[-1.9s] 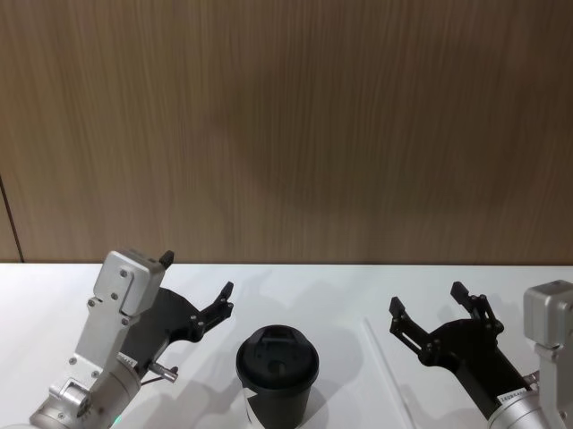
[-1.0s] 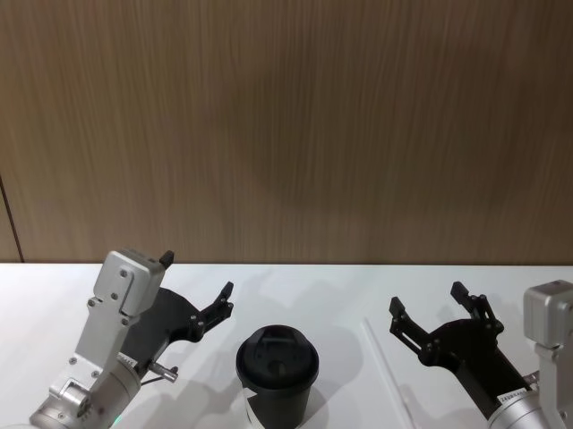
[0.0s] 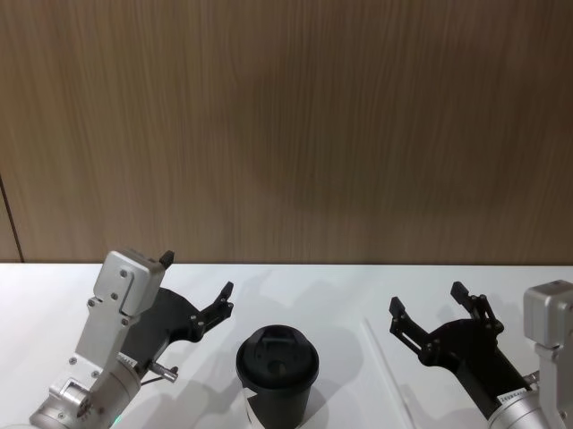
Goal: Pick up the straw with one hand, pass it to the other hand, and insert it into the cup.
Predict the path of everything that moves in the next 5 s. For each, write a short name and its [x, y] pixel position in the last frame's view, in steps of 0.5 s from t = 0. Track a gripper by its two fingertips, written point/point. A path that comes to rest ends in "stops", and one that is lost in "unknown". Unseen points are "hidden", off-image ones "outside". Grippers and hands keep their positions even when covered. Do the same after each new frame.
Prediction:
robot's right gripper: [397, 301]/[456, 285] [393, 307]/[453, 291] [382, 338]/[441, 319] [367, 374]/[422, 350] [368, 394]/[423, 367] [373, 407]/[428, 380] [376, 411]/[431, 387] [378, 416]/[433, 396] [379, 424]/[434, 404] [380, 427]/[434, 406] [388, 424]/[425, 410]

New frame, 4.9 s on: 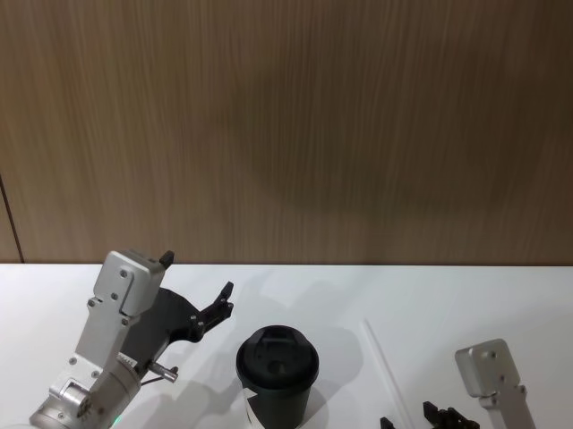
white straw: [390, 377] [390, 377] [377, 378] [387, 371] [397, 324] [401, 257] [405, 189] [399, 137] [382, 113] stops
robot's left gripper: [171, 253]/[228, 284] [171, 253]/[228, 284] [171, 253]/[228, 284] [171, 253]/[228, 284] [171, 253]/[228, 284] [171, 253]/[228, 284] [171, 253]/[228, 284] [171, 253]/[228, 284] [171, 253]/[228, 284] [175, 250]/[232, 281] [202, 217]/[258, 251]
robot's right gripper: [386, 425]/[427, 409] [400, 421]/[416, 415] [408, 420]/[411, 419] [413, 408]/[415, 407] [426, 368]/[428, 368] [439, 316]/[441, 315] [446, 252]/[448, 251] [433, 206]/[436, 205] [419, 193]/[422, 192] [416, 190]/[419, 189] [415, 189]/[418, 188]

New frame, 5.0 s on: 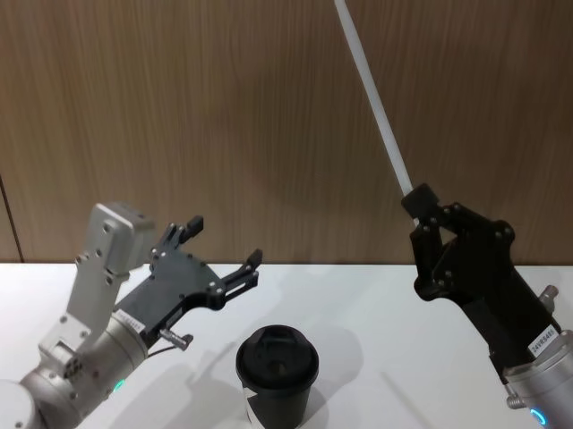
robot's left gripper: [202, 217]/[258, 251] [234, 176]/[288, 210] [265, 146]/[313, 172] [308, 120]/[348, 136] [343, 111]/[379, 124] [367, 110]/[404, 123] [381, 112]/[420, 125] [393, 114]/[418, 122] [398, 120]/[403, 122] stops
robot's right gripper: [415, 189]/[418, 188] [415, 189]/[418, 187] [415, 189]/[418, 187] [415, 189]/[418, 187] [415, 189]/[418, 187] [415, 189]/[418, 187] [415, 189]/[418, 187] [415, 189]/[418, 187] [415, 189]/[418, 187] [415, 189]/[418, 187] [403, 190]/[423, 177]

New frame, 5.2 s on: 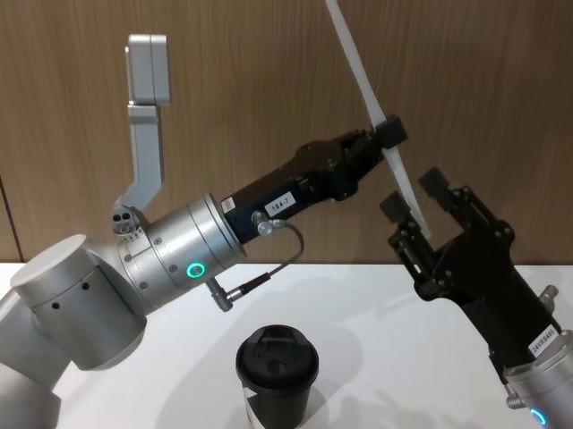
white straw: [378, 114] [361, 116] [329, 116] [307, 135] [306, 178] [293, 204] [283, 230] [280, 253] [279, 266] [280, 271] [275, 293]
robot's left gripper: [398, 122]/[400, 123] [382, 126]/[384, 127] [345, 127]/[347, 128] [320, 156]/[322, 157] [319, 199]/[321, 200] [307, 228]/[309, 229] [292, 244]/[294, 246] [289, 267]/[291, 269] [288, 278]/[290, 279] [288, 281]/[290, 282] [287, 284]/[289, 286]
robot's right gripper: [394, 194]/[429, 172] [381, 204]/[443, 165] stops

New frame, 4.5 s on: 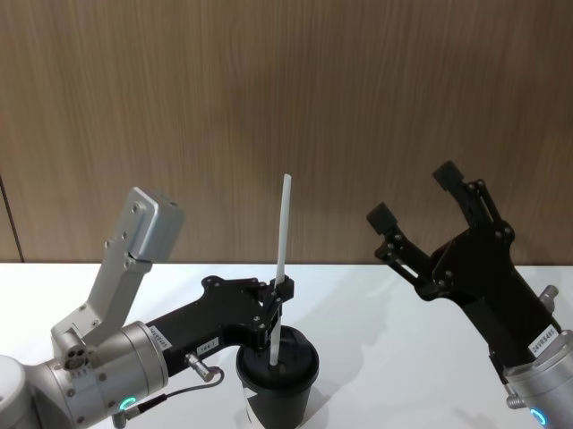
white straw: [280, 271] [275, 293] [270, 315] [266, 335] [267, 345] stops
robot's left gripper: [288, 281]/[290, 282] [287, 284]/[289, 286] [289, 287]/[292, 289] [284, 279]/[307, 296] [274, 271]/[319, 304] [262, 232]/[316, 271] [231, 183]/[291, 222] [191, 161]/[258, 200] [167, 162]/[238, 201] [155, 163]/[229, 201] [152, 164]/[226, 202]
robot's right gripper: [379, 205]/[445, 165] [379, 205]/[445, 165] [379, 205]/[445, 165] [379, 205]/[445, 165] [379, 205]/[445, 165] [379, 205]/[445, 165] [379, 205]/[445, 164] [382, 195]/[449, 164] [385, 195]/[451, 172] [386, 196]/[452, 176] [386, 197]/[452, 177]

